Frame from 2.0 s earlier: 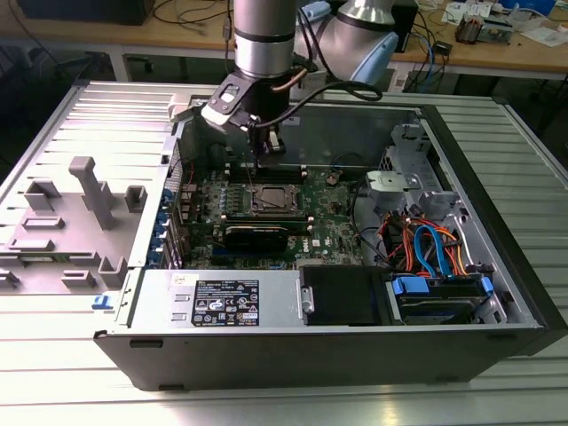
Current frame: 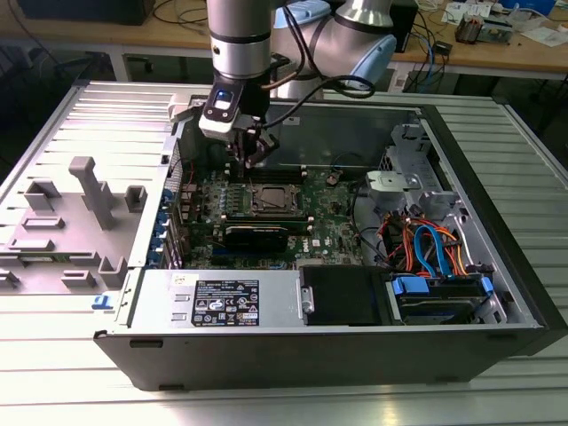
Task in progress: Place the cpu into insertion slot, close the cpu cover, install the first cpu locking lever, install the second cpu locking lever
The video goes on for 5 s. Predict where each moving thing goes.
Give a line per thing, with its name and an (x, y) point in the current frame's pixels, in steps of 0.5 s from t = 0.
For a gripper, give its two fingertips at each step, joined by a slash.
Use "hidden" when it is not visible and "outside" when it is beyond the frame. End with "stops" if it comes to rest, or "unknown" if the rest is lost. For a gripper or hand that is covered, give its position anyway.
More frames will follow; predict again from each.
gripper: (248, 176)/(247, 176) (249, 176)/(248, 176) (249, 176)/(248, 176) (239, 176)/(239, 176) (239, 176)/(239, 176) (240, 175)/(239, 175) (240, 169)/(239, 169) stops

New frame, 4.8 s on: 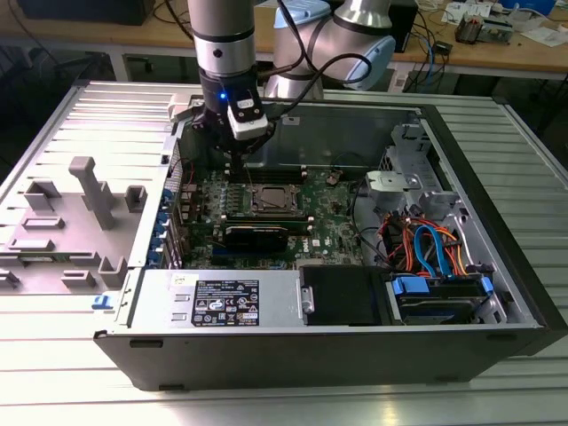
metal CPU locking lever: (249, 176) (249, 176) (249, 176) (249, 176) (250, 175) (251, 175) (251, 175) (253, 175) (257, 175) (261, 176) (265, 176)
gripper: (239, 169)/(239, 169) (237, 169)/(237, 169) (235, 166)/(234, 166) (235, 165)/(235, 165) (235, 164)/(235, 164) (236, 162)/(236, 162) (241, 161)/(240, 161) (247, 161)/(247, 161) (254, 162)/(253, 162) (261, 163)/(261, 163) (266, 164)/(266, 164)

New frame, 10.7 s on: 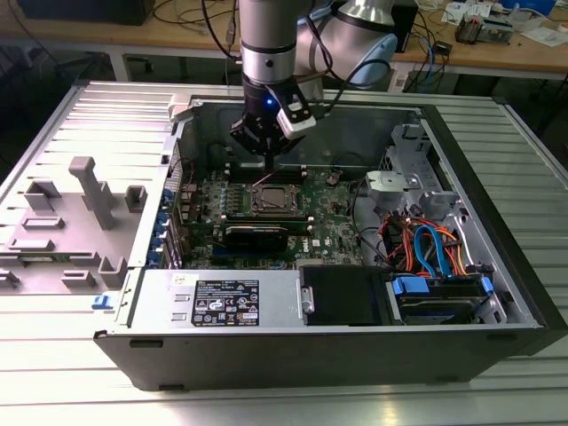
gripper: (269, 170)/(269, 170) (270, 170)/(270, 170) (271, 170)/(271, 170) (272, 171)/(271, 171) (274, 172)/(273, 172) (276, 173)/(276, 173) (279, 174)/(279, 174) (281, 175)/(281, 175) stops

